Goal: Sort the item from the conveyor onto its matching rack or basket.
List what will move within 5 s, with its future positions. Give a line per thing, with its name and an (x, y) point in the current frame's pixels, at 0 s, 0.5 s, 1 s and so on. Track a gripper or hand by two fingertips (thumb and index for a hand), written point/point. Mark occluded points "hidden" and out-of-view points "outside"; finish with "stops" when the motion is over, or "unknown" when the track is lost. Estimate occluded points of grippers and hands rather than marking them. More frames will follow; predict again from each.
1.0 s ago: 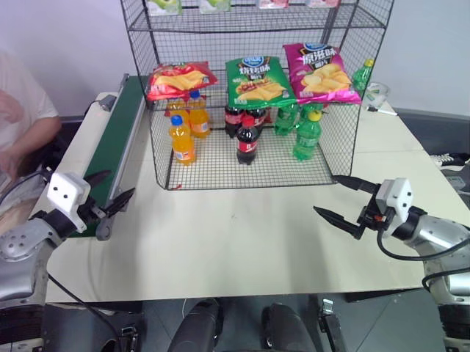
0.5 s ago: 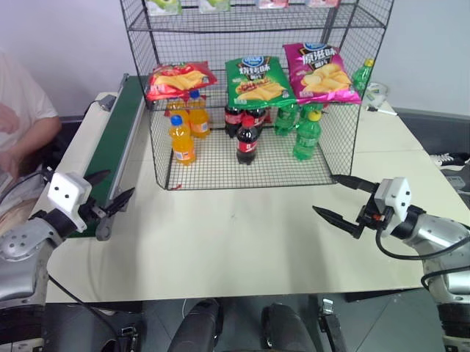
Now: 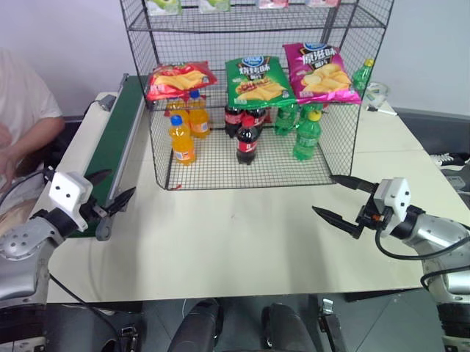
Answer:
red chip bag: (181, 80) (142, 77) (103, 73) (94, 68) (104, 78) (113, 88) (117, 101) (112, 117) (105, 135) (98, 153) (87, 178)
left gripper: (113, 169)/(137, 187) (115, 169)/(138, 186) (116, 168)/(140, 185) (117, 168)/(141, 185) (113, 173)/(136, 188) (108, 178)/(132, 192) (102, 179)/(127, 194) (90, 177)/(117, 194) (57, 199)/(84, 218) (32, 221)/(57, 242) (44, 222)/(68, 242)
right gripper: (329, 176)/(311, 206) (328, 175)/(311, 205) (328, 174)/(310, 204) (327, 173)/(309, 203) (323, 172)/(306, 203) (318, 171)/(302, 202) (312, 171)/(297, 202) (307, 171)/(293, 201) (286, 185)/(277, 219) (269, 195)/(265, 231) (266, 199)/(264, 235)
hand on the left: (7, 131)/(10, 143) (22, 105)/(23, 116) (37, 78)/(36, 89) (75, 59)/(74, 69) (77, 75)/(81, 77) (78, 92)/(88, 85) (84, 103)/(94, 96) (50, 98)/(62, 94) (22, 112)/(31, 112) (15, 130)/(22, 136) (14, 130)/(21, 136)

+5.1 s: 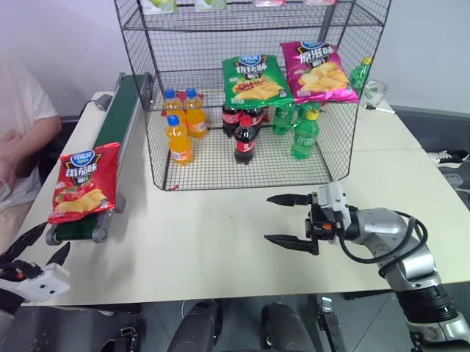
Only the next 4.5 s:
red chip bag: (85, 183) (75, 210) (66, 216) (62, 202) (128, 131) (174, 78) (166, 81) (182, 83) (180, 81) (175, 84)
left gripper: (47, 222)/(70, 242) (56, 221)/(78, 245) (65, 224)/(69, 233) (58, 198)/(63, 208) (116, 122)/(122, 133) (168, 65)/(174, 73) (175, 77)/(177, 86) (189, 84)/(193, 98) (178, 70)/(190, 96) (169, 83)/(187, 111)
right gripper: (266, 199)/(264, 236) (266, 198)/(263, 235) (267, 196)/(264, 232) (274, 177)/(263, 213) (298, 144)/(275, 172) (303, 138)/(276, 164) (302, 133)/(274, 158) (301, 133)/(274, 159) (300, 135)/(272, 161) (297, 136)/(270, 164)

